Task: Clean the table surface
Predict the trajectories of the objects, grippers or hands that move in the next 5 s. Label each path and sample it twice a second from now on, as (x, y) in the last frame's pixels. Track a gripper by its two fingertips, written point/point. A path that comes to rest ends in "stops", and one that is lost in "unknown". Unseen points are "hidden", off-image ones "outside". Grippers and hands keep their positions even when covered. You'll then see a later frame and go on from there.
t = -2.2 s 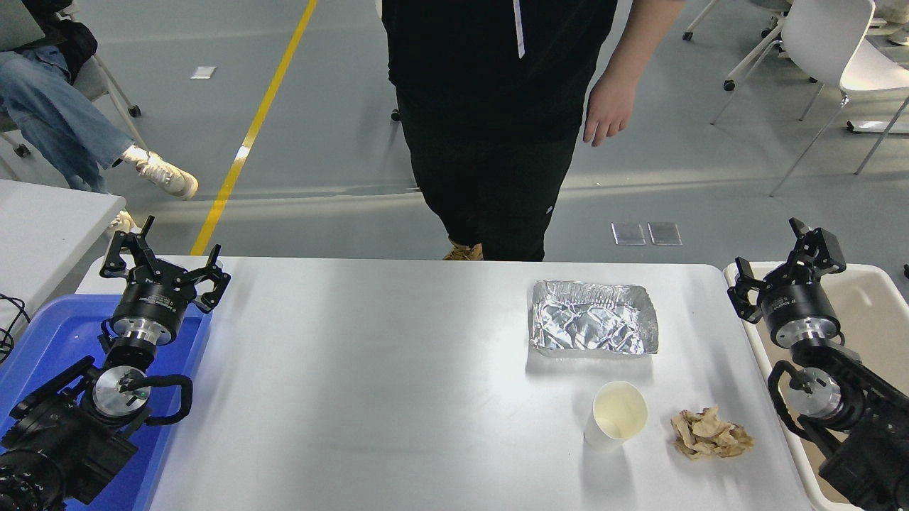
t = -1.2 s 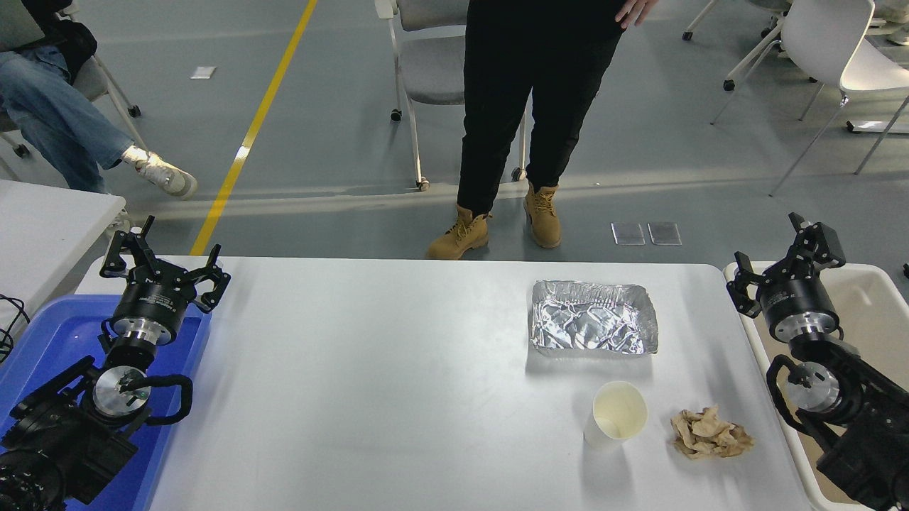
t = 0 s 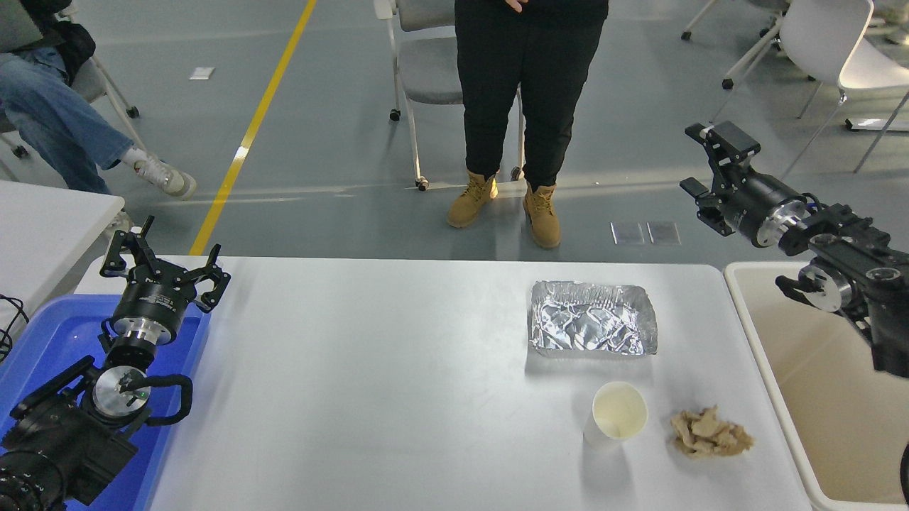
white paper cup: (615, 417) (615, 417) (615, 417) (615, 417) (615, 417) (615, 417) (615, 417) (615, 417) (624, 421) (611, 407) (580, 322)
robot's right gripper: (697, 127)/(689, 176) (604, 173)/(641, 193) (625, 300)/(667, 281) (661, 356)/(701, 337) (631, 387)/(666, 368) (598, 402)/(632, 386) (608, 413)/(641, 398) (617, 419)/(640, 409) (621, 413)/(621, 413) (616, 409)/(616, 409) (586, 327)/(586, 327)

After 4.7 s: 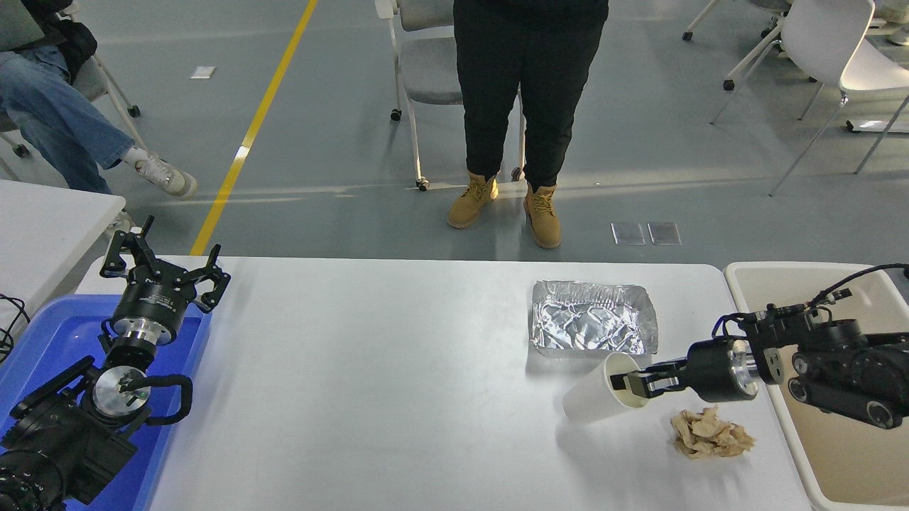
white paper cup: (604, 389) (567, 284) (608, 149) (751, 125) (832, 156) (876, 221) (892, 310) (877, 358) (851, 382) hidden hidden
robot's right gripper: (609, 393)/(609, 393) (572, 285)/(572, 285) (605, 158)/(605, 158) (755, 130)/(755, 130) (846, 165)/(846, 165) (890, 231)/(890, 231) outside (893, 370)/(893, 370) (858, 392)/(859, 392) (847, 372)/(886, 401) (845, 353)/(895, 388)

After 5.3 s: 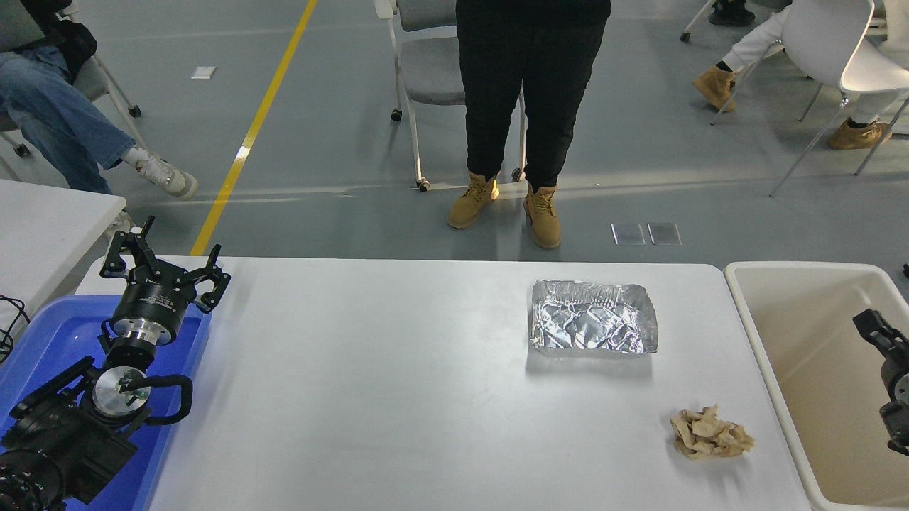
robot's right gripper: (867, 317)/outside outside outside outside/(793, 65) (758, 52)/(713, 108) (780, 135)/(727, 177) (795, 180)/(741, 216) (804, 179)/(749, 215) (783, 158)/(750, 207) (727, 161)/(744, 204) (649, 209)/(695, 223)

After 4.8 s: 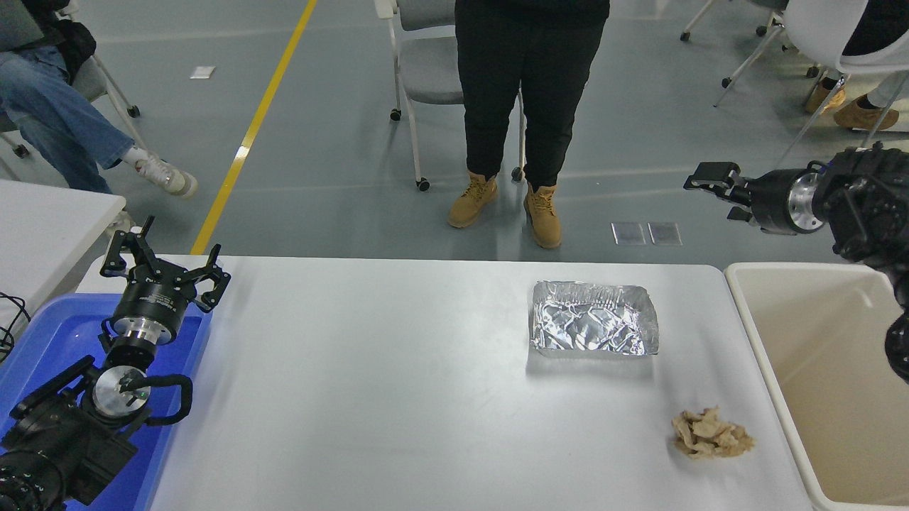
aluminum foil tray: (594, 319) (594, 319) (594, 319) (594, 319) (594, 319) (589, 327) (585, 325) (638, 173) (778, 125) (856, 170) (900, 235)
robot's right gripper: (678, 185)/(719, 209) (622, 264)/(665, 267) (617, 316)/(659, 316) (619, 330)/(658, 326) (616, 333)/(649, 327) (630, 332)/(630, 332) (628, 323)/(628, 323) (671, 209)/(671, 209) (809, 169)/(809, 169) (907, 221)/(907, 221) outside

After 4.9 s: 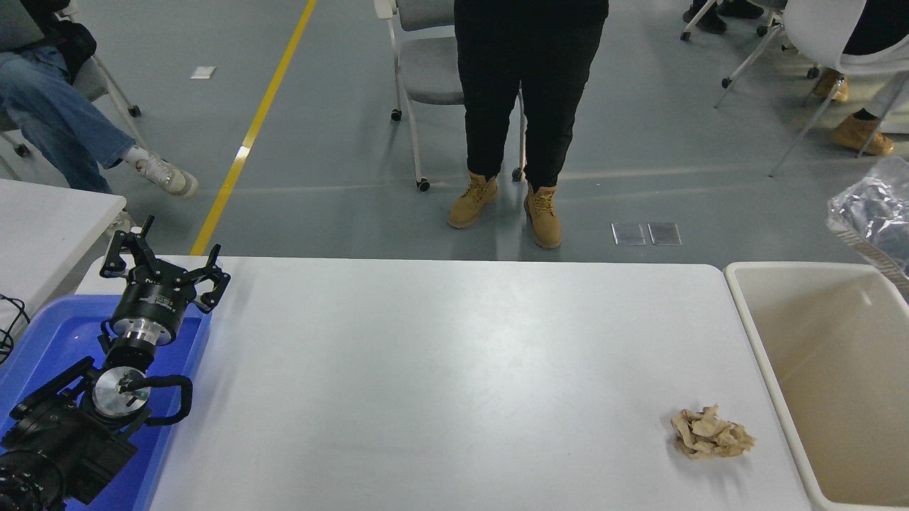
aluminum foil tray: (898, 224) (908, 280) (883, 331) (852, 365) (841, 375) hidden hidden hidden hidden hidden hidden
robot's right gripper: outside outside outside outside (889, 399)/outside (884, 376)/outside (899, 320)/outside outside outside/(907, 168) (902, 84)/(855, 144) (864, 69)/(810, 125)

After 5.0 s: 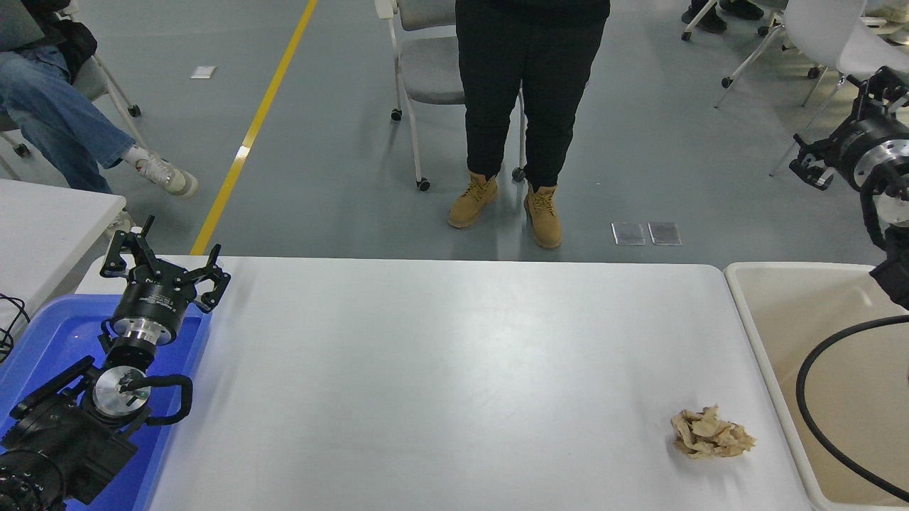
robot's right gripper: (863, 69)/(809, 124) (820, 77)/(767, 128) (800, 123)/(747, 166) (799, 152)/(742, 190) (806, 154)/(748, 192) (772, 154)/(741, 203) (762, 197)/(783, 239) (752, 273)/(799, 283) (717, 372)/(761, 358) (702, 427)/(742, 407) (684, 432)/(723, 413)

